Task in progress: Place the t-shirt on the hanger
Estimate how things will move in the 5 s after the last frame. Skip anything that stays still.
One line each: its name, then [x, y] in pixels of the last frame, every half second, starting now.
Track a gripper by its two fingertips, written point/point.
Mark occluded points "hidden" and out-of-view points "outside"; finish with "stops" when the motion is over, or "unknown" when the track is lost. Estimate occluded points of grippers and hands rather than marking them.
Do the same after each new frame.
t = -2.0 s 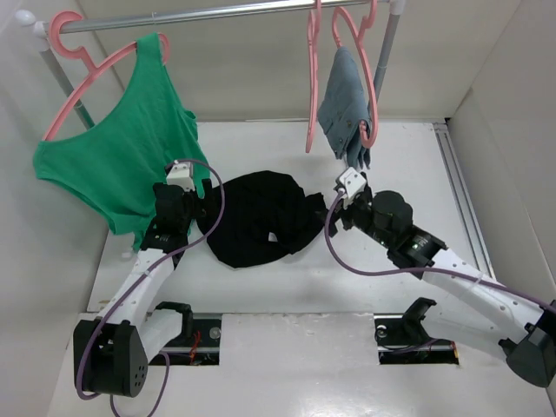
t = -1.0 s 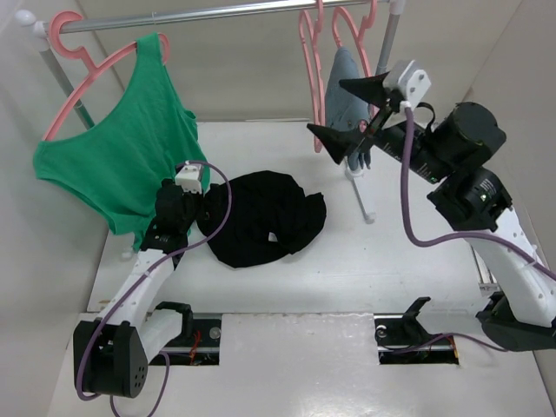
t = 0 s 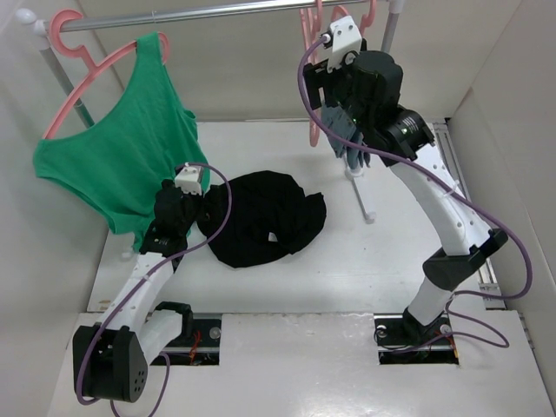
pink plastic hanger: [312, 70] [325, 68] [310, 74] [284, 107] [280, 174] [283, 190] [286, 190] [285, 188] [287, 195] [317, 209] [335, 210]
robot's left gripper: [188, 193]/[220, 198] [188, 195]/[219, 199] [197, 195]/[226, 205] [210, 186]/[235, 204] [221, 158]/[243, 191] [238, 157]/[247, 182] [244, 190]/[245, 192] [247, 192]/[248, 195] [245, 188]/[246, 196] [240, 175]/[256, 203] [247, 211]/[255, 225]
robot's right gripper: [309, 79]/[340, 64] [311, 79]/[325, 72] [293, 85]/[304, 72] [284, 140]/[289, 126] [288, 196]/[288, 183] [286, 213]/[285, 200] [287, 209]/[288, 186] [271, 194]/[274, 164] [259, 193]/[259, 178] [295, 203]/[299, 191] [310, 196]/[317, 184]

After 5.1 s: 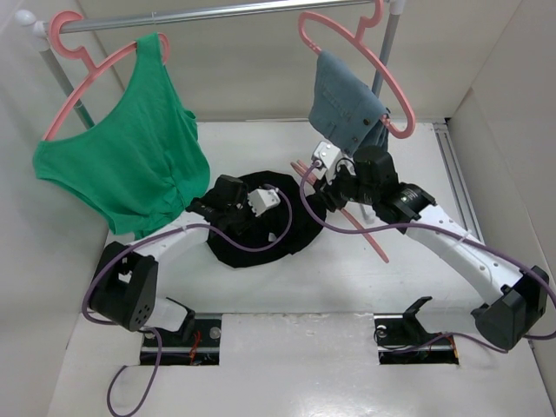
black t-shirt: [261, 218] [260, 217] [258, 213] [256, 209] [255, 205] [253, 196] [255, 203] [256, 207] stops
pink plastic hanger: [339, 210] [338, 213] [331, 222] [322, 224] [318, 217] [315, 199] [312, 196] [311, 198] [311, 197] [311, 196] [309, 193]
robot's left gripper: [248, 215]/[251, 221] [246, 209]/[247, 210] [251, 190]/[251, 192] [252, 188]/[253, 189] [260, 177]/[261, 178] [276, 163]/[276, 165] [261, 157]/[267, 180] [247, 164]/[249, 196] [242, 156]/[242, 188] [264, 180]/[262, 188] [268, 173]/[263, 198]
robot's right gripper: [311, 196]/[318, 185] [308, 205]/[313, 192] [305, 219]/[306, 204] [301, 228]/[301, 214] [286, 214]/[288, 201] [279, 196]/[280, 182] [275, 196]/[274, 182] [277, 197]/[276, 183] stops

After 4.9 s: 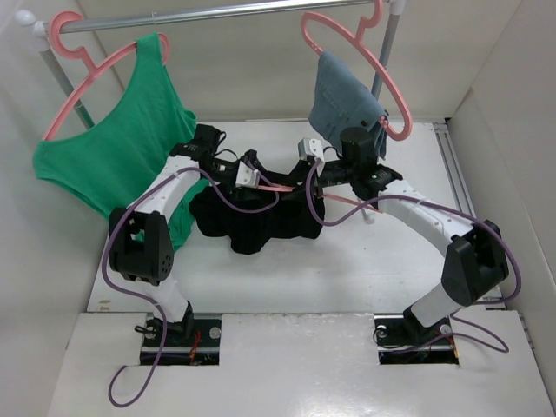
pink plastic hanger: [309, 193] [308, 192] [289, 188] [278, 181] [274, 175] [278, 178] [286, 187] stops
robot's left gripper: [268, 174]/[263, 198] [272, 186]/[271, 188] [251, 186]/[251, 188] [236, 192]/[236, 194] [235, 188]/[236, 190] [236, 191]/[237, 193] [237, 211]/[237, 213] [234, 213]/[234, 215] [235, 207]/[235, 208] stops
robot's right gripper: [280, 197]/[279, 184] [284, 195]/[283, 183] [280, 183]/[282, 163] [294, 174]/[307, 159] [282, 207]/[293, 197] [294, 208]/[294, 208] [332, 205]/[332, 205] [306, 215]/[313, 205] [297, 245]/[301, 226] [274, 193]/[275, 164] [281, 197]/[279, 174]

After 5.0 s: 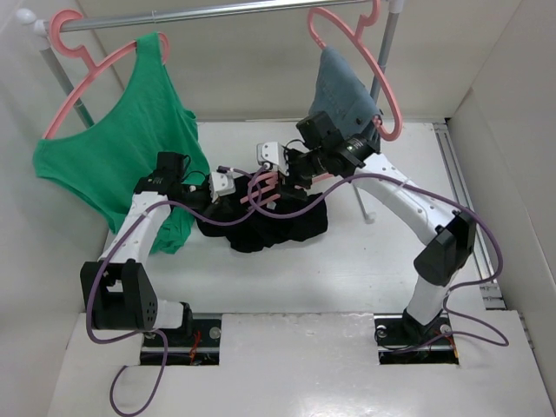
black t-shirt: [260, 212] [260, 212] [256, 210] stops
pink plastic hanger: [287, 186] [287, 196] [275, 190] [267, 191] [266, 191] [263, 181] [265, 177] [271, 181] [290, 187] [293, 184] [290, 171]
robot's left gripper: [233, 207]/[234, 209] [232, 208]/[232, 210] [242, 192]/[242, 194] [249, 191]/[249, 196] [247, 193]/[248, 196] [248, 183]/[248, 185] [250, 177]/[251, 179] [252, 186]/[253, 188] [248, 203]/[248, 205] [251, 203]/[251, 206] [253, 190]/[253, 192]
robot's right gripper: [280, 197]/[279, 173] [278, 195]/[278, 194] [268, 191]/[268, 189] [258, 192]/[258, 191] [260, 192]/[265, 164] [295, 193]/[309, 181] [289, 210]/[301, 204] [317, 212]/[317, 212] [340, 204]/[340, 204] [324, 202]/[324, 202] [302, 222]/[317, 203]

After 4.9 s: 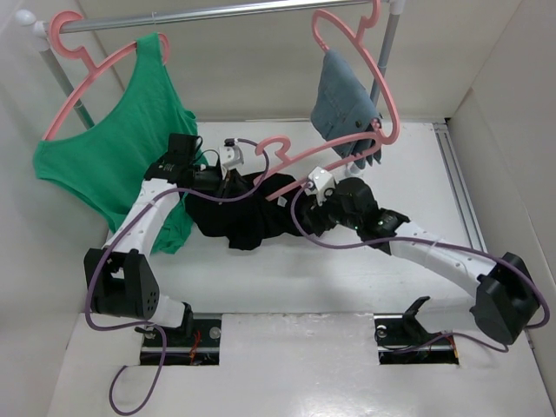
black t-shirt: [252, 208] [254, 209] [254, 209] [254, 209] [252, 209] [251, 209] [250, 207] [249, 206] [248, 207] [259, 211] [277, 222]
pink plastic hanger: [290, 171] [289, 174] [289, 180] [282, 191] [270, 193] [264, 188] [263, 183] [261, 180] [260, 182] [259, 215] [270, 217]
robot's left gripper: [253, 190]/[253, 193] [249, 191]/[250, 193] [248, 196]/[248, 198] [244, 196]/[244, 198] [254, 195]/[254, 198] [253, 191]/[253, 193] [253, 188]/[254, 190] [252, 185]/[253, 187] [249, 187]/[250, 190] [244, 222]/[244, 225] [261, 220]/[261, 223]
robot's right gripper: [303, 220]/[318, 202] [287, 181]/[299, 148] [292, 179]/[298, 153] [282, 188]/[282, 186] [261, 194]/[261, 192] [273, 188]/[287, 164] [300, 201]/[319, 194] [295, 204]/[313, 207] [313, 208]/[313, 208] [338, 209]/[338, 209] [295, 212]/[299, 207]

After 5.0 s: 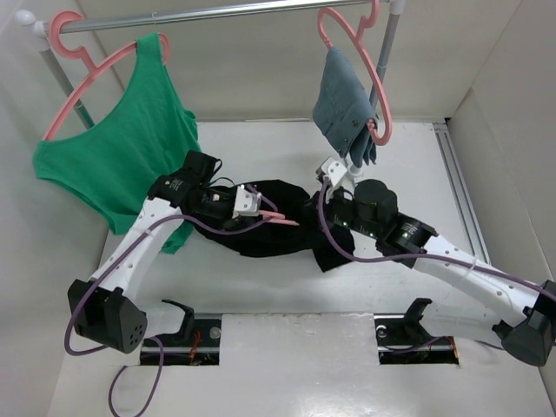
black t-shirt: [276, 222] [283, 227] [286, 227] [292, 228] [305, 236] [306, 208] [303, 147] [306, 111] [305, 99] [307, 102] [315, 131]
pink plastic hanger: [269, 217] [276, 216] [281, 214] [292, 213] [305, 208] [304, 161] [327, 77] [333, 36] [337, 30] [339, 33] [336, 61]
robot's left gripper: [260, 221]/[260, 224] [265, 217]/[265, 220] [267, 217]/[267, 219] [264, 207]/[264, 210] [255, 193]/[255, 198] [233, 142]/[243, 176] [198, 108]/[226, 137] [198, 126]/[225, 152] [200, 131]/[227, 157] [203, 137]/[228, 163] [206, 138]/[230, 164]
robot's right gripper: [297, 208]/[299, 205] [307, 220]/[321, 193] [283, 225]/[287, 214] [306, 221]/[307, 219] [323, 215]/[323, 213] [317, 167]/[318, 165] [337, 93]/[339, 92] [334, 55]/[336, 55] [334, 44]/[336, 44] [334, 49]/[336, 48] [305, 88]/[339, 69]

